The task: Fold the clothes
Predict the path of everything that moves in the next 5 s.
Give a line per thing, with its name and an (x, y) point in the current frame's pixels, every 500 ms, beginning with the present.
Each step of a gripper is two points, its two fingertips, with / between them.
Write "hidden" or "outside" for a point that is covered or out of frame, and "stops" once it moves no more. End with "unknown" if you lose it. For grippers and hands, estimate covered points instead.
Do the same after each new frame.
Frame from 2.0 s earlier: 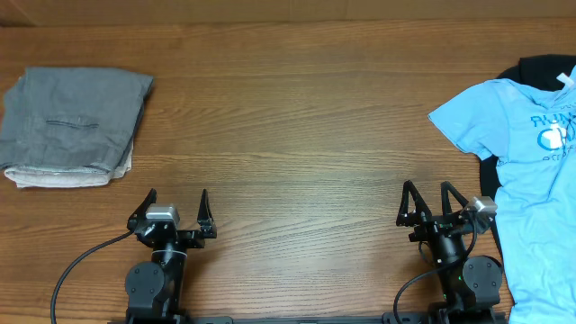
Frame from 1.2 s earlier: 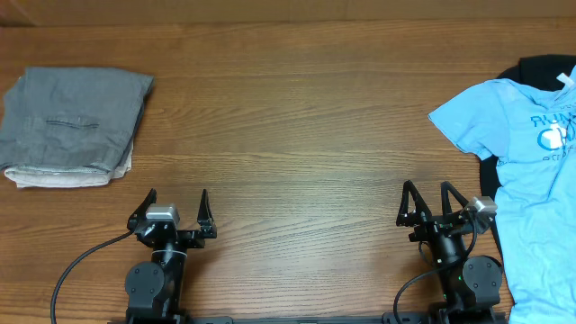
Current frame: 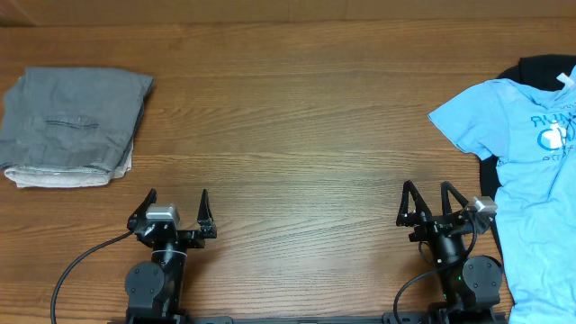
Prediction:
robot's right gripper: (406, 184)/(443, 184) (406, 184)/(443, 184) (406, 184)/(443, 184) (406, 184)/(443, 184) (406, 184)/(443, 184) (407, 183)/(441, 185) (450, 175)/(490, 174) (451, 94)/(502, 110) (448, 42)/(495, 63) (435, 88)/(448, 93) (429, 104)/(443, 110)

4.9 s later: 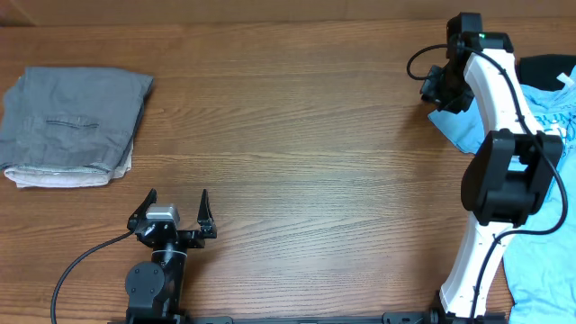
light blue printed t-shirt: (535, 175) (535, 175) (535, 175) (535, 175) (536, 175) (538, 175) (539, 174) (539, 171) (538, 166) (528, 162) (489, 162)
robot's right gripper: (429, 103)/(444, 108) (426, 103)/(441, 110) (434, 113)/(448, 120) (442, 117)/(443, 118) (441, 113)/(441, 113) (452, 91)/(452, 91) (479, 67)/(479, 67) (482, 53)/(482, 53) (495, 33)/(495, 33) (457, 24)/(457, 24) (366, 34)/(367, 34)

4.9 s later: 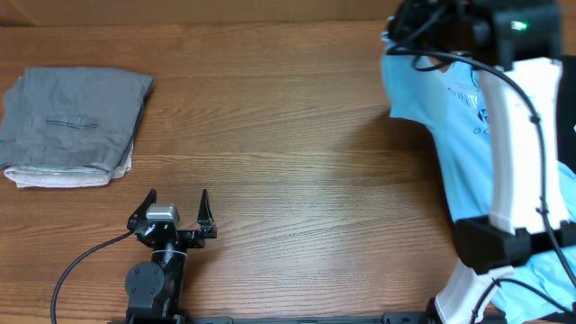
light blue printed t-shirt: (499, 162) (450, 164) (402, 166) (371, 167) (365, 167) (363, 169) stops
robot's right gripper: (386, 31)/(386, 31) (284, 51)/(286, 52) (215, 92)/(217, 92) (179, 115)/(181, 115) (179, 117)/(183, 117) (161, 123)/(195, 122) (207, 118)/(248, 121) (323, 87)/(351, 95) (334, 111)/(351, 115) (336, 129)/(347, 131) (341, 132)/(348, 133)

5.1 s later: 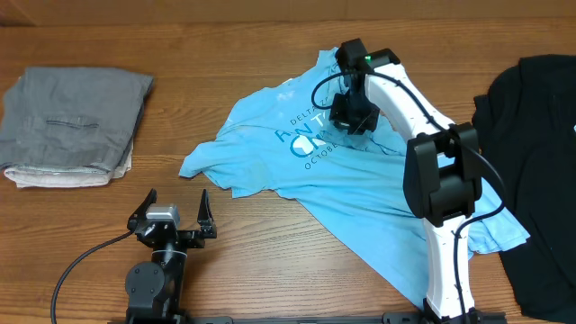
robot's right gripper: (342, 131)/(349, 133) (340, 133)/(349, 135) (337, 134)/(338, 134) (334, 133)/(341, 135) (338, 132)/(338, 132) (335, 131)/(341, 133) (338, 134)/(338, 134) (332, 132)/(345, 135) (339, 134)/(340, 134) (359, 105)/(359, 105) (401, 78)/(401, 78)

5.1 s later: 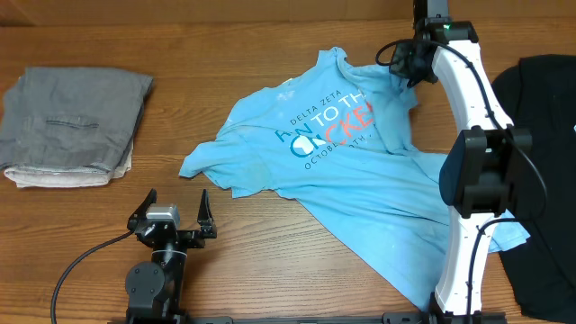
robot's right gripper: (404, 70)/(404, 71) (419, 51)/(419, 51) (449, 60)/(473, 67) (421, 63)/(421, 63) (404, 78)/(404, 78) (409, 73)/(409, 73) (423, 58)/(426, 58) (438, 41)/(446, 44) (428, 86)/(428, 86) (448, 99)/(448, 99) (445, 52)/(479, 72)

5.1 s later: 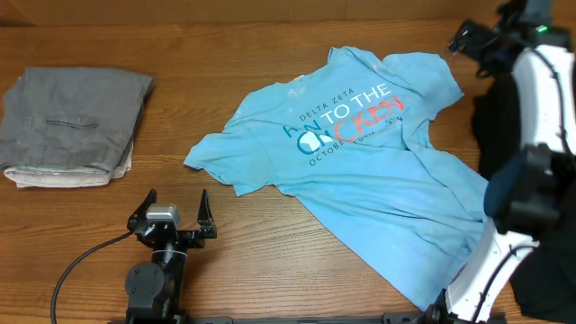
light blue printed t-shirt: (370, 161) (370, 161) (370, 161) (370, 161) (370, 161) (370, 161) (364, 161) (341, 160) (321, 160) stops
robot's left gripper: (156, 191)/(203, 190) (154, 188)/(202, 188) (154, 178)/(208, 189) (162, 61)/(219, 71) (244, 60)/(262, 64) (261, 100)/(261, 100) (243, 106)/(243, 106) (184, 121)/(184, 121) (177, 101)/(177, 101) (170, 67)/(170, 67) (140, 154)/(140, 154)
robot's right gripper: (457, 39)/(493, 60) (491, 25)/(530, 49) stops

